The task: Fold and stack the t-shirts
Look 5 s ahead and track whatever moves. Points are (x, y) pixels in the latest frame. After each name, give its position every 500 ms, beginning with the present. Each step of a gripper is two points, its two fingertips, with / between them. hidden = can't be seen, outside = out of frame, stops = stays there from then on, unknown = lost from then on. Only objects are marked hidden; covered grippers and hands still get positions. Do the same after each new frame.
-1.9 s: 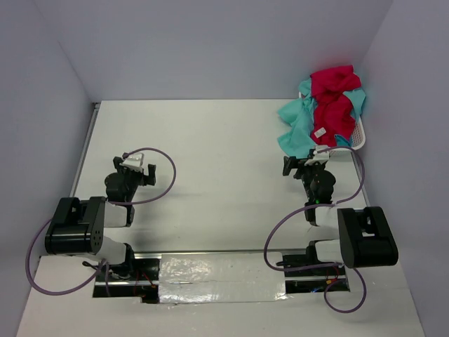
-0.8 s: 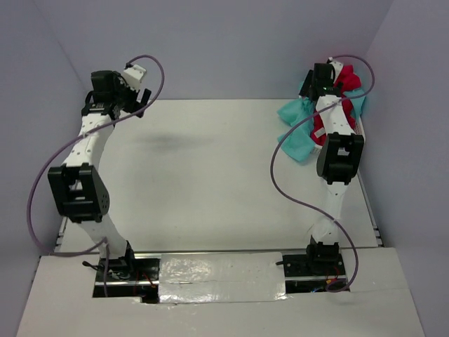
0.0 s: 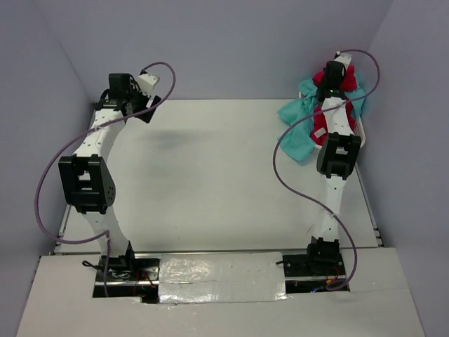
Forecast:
red t-shirt: (334, 105) (337, 104) (301, 110) (213, 162) (184, 176) (186, 174) (194, 170) (196, 168) (194, 167) (208, 172) (208, 191)
robot's left gripper: (134, 102)/(152, 113) (122, 100)/(144, 113) (102, 103)/(131, 115) (107, 113)/(133, 120) (124, 121)/(144, 127) (167, 130)/(181, 139) (150, 156)/(150, 156) (150, 157)/(154, 159) (164, 158)/(171, 163) (206, 202)/(207, 208) (189, 180)/(196, 192)
robot's right gripper: (328, 84)/(328, 84) (344, 74)/(344, 74) (323, 41)/(323, 41) (193, 92)/(202, 81) (206, 162)/(217, 157) (198, 214)/(211, 207) (231, 159)/(231, 159) (220, 138)/(239, 135) (227, 178)/(235, 179) (230, 111)/(242, 113) (246, 138)/(254, 138)

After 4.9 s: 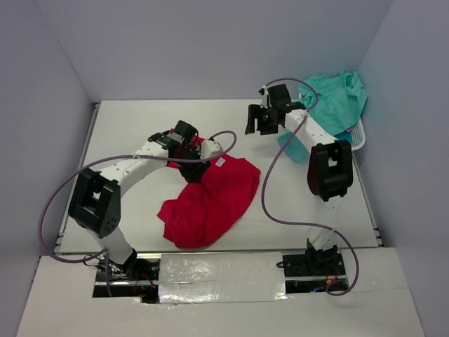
red t-shirt: (209, 194) (206, 183) (202, 172) (203, 165) (204, 162) (202, 163) (195, 169) (191, 173) (191, 173) (193, 149) (186, 135)
robot's left gripper: (196, 176)/(200, 183) (175, 208)/(181, 217) (171, 176)/(171, 176) (152, 147)/(162, 154) (158, 159)/(167, 165) (156, 163)/(156, 163) (125, 199)/(125, 199) (125, 208)/(125, 208) (125, 208)/(125, 208) (127, 163)/(127, 163) (109, 91)/(109, 91)
robot's right gripper: (246, 133)/(259, 133) (225, 162)/(236, 159) (234, 171)/(234, 171) (234, 173)/(243, 171) (235, 173)/(244, 172) (238, 174)/(238, 174) (243, 197)/(243, 197) (231, 183)/(240, 182) (229, 185)/(237, 185) (232, 137)/(232, 137) (268, 75)/(268, 75)

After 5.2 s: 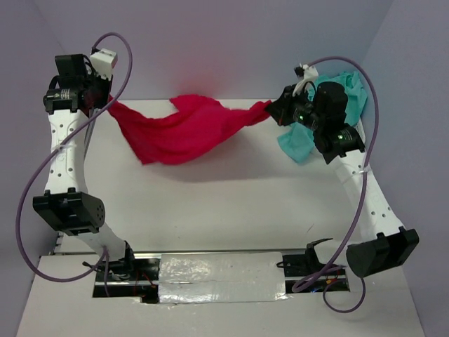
red t-shirt: (182, 131) (194, 152) (200, 162) (199, 162) (199, 162) (203, 140) (197, 90) (197, 128) (196, 130) (193, 100) (210, 66)
robot's left gripper: (107, 97)/(107, 97) (115, 107)/(127, 111) (117, 140)/(126, 145) (131, 172)/(138, 184) (133, 169)/(140, 181) (132, 154)/(132, 154) (77, 38)/(77, 38) (105, 153)/(105, 153) (106, 188)/(106, 188) (101, 65)/(101, 65) (80, 26)/(80, 26)
robot's right gripper: (266, 106)/(266, 106) (253, 118)/(253, 118) (244, 128)/(244, 128) (245, 132)/(245, 132) (247, 135)/(247, 135) (248, 107)/(248, 107) (279, 29)/(279, 29) (269, 151)/(269, 151) (260, 187)/(260, 187) (268, 53)/(268, 53) (296, 2)/(296, 2)

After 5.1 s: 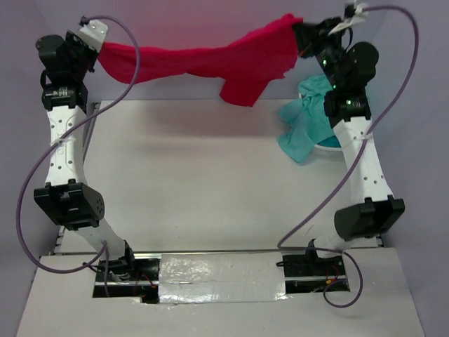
red t-shirt: (213, 61) (206, 146) (207, 163) (208, 180) (207, 181) (207, 180) (207, 180) (207, 180) (204, 187) stops
robot's left gripper: (88, 42)/(88, 42) (113, 166)/(113, 166) (110, 200)/(110, 200) (111, 193)/(111, 193) (112, 189)/(112, 189) (108, 185)/(118, 190) (102, 197)/(121, 198) (116, 203)/(116, 203) (97, 219)/(117, 222) (156, 119)/(156, 119) (226, 176)/(227, 178)
robot's right gripper: (293, 22)/(293, 22) (263, 173)/(263, 173) (257, 208)/(257, 208) (272, 188)/(272, 188) (278, 179)/(278, 179) (265, 171)/(280, 173) (269, 196)/(288, 205) (267, 218)/(267, 218) (262, 210)/(275, 218) (273, 170)/(279, 171) (265, 179)/(274, 181)

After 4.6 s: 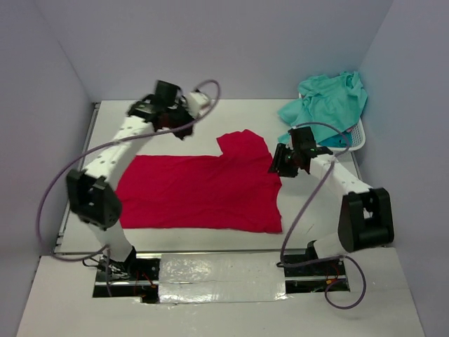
robot's left gripper: (191, 133)/(191, 133) (228, 176)/(229, 178) (236, 177)/(238, 179) (244, 173)/(246, 176) (252, 213)/(254, 219) (226, 223)/(226, 228) (236, 199)/(237, 208) (230, 206)/(230, 218) (229, 214)/(229, 214) (229, 194)/(229, 194) (226, 180)/(226, 180)
robot's right gripper: (269, 172)/(277, 174) (267, 179)/(271, 180) (265, 181)/(265, 181) (265, 230)/(265, 230) (268, 231)/(268, 231) (269, 229)/(269, 229) (269, 229)/(269, 229) (269, 229)/(269, 229) (269, 229)/(269, 229) (267, 194)/(267, 194) (270, 178)/(270, 178)

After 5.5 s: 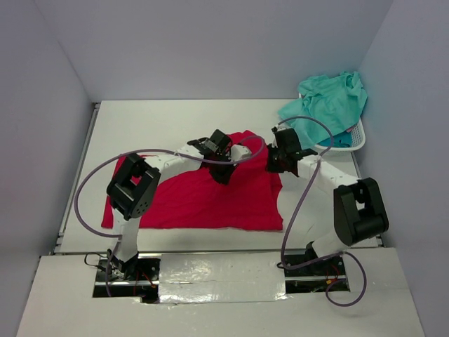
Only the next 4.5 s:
robot's left gripper: (227, 183)/(227, 183) (216, 158)/(229, 173) (111, 171)/(132, 176) (112, 212)/(114, 212) (94, 200)/(112, 202) (99, 155)/(115, 154) (118, 155)/(133, 155) (119, 157)/(134, 158) (117, 161)/(129, 161) (124, 165)/(124, 165)
robot's right gripper: (267, 169)/(267, 169) (264, 167)/(282, 169) (266, 216)/(282, 223) (270, 224)/(270, 224) (263, 179)/(284, 186) (244, 121)/(261, 124) (246, 135)/(260, 136) (253, 141)/(253, 141) (252, 144)/(252, 144) (256, 148)/(256, 148)

